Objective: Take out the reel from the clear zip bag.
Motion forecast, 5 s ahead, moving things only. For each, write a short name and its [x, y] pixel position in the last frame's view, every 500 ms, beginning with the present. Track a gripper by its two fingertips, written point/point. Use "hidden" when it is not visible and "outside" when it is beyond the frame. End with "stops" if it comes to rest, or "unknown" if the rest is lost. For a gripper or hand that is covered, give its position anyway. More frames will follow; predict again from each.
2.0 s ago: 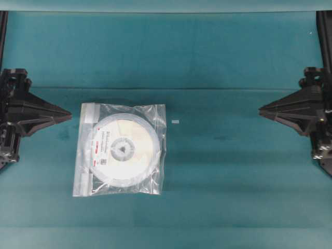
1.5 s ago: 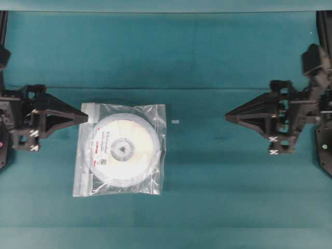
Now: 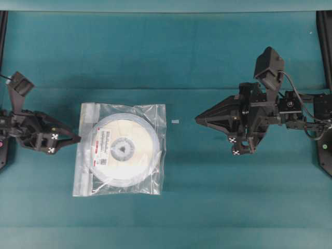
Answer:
white reel: [122, 150] [122, 150] [123, 150] [123, 150] [123, 150] [123, 150] [123, 150] [123, 150] [120, 153] [121, 153] [134, 152]
robot's left gripper: [71, 128]/[82, 139] [80, 130]/[92, 141] [86, 136]/[89, 138] [86, 137]/[86, 137] stops
robot's right gripper: [200, 118]/[200, 117] [200, 118]/[200, 117] [201, 120]/[201, 119] [192, 139]/[201, 124] [171, 145]/[187, 127] [153, 146]/[169, 129] [147, 144]/[165, 131] [141, 145]/[160, 132] [145, 142]/[155, 136] [151, 140]/[156, 138] [165, 139]/[168, 137]

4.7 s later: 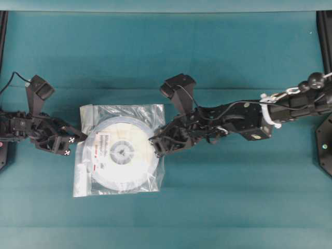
white reel: [121, 153] [141, 150] [158, 148] [174, 148] [185, 148] [197, 146] [207, 147] stops
robot's right gripper: [153, 140]/[157, 138] [174, 137]/[178, 134] [191, 136]/[195, 134] [207, 137]/[211, 135] [218, 135]/[220, 134] [230, 136]/[232, 135] [243, 137]/[245, 136] [243, 137]/[245, 136] [242, 137]/[245, 136] [231, 141]/[252, 132] [230, 141]/[250, 132]

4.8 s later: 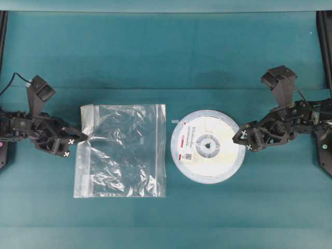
robot's left gripper: [85, 137]/[86, 138] [81, 130]/[94, 145] [71, 127]/[83, 143] [60, 116]/[65, 136] [53, 105]/[51, 134] [52, 104]/[47, 138] stops
robot's right gripper: [230, 140]/[251, 131] [229, 144]/[249, 133] [225, 140]/[242, 128] [217, 135]/[229, 116] [214, 127]/[221, 100] [253, 117]/[252, 80] [273, 121]/[272, 82] [275, 122]/[275, 83] stops

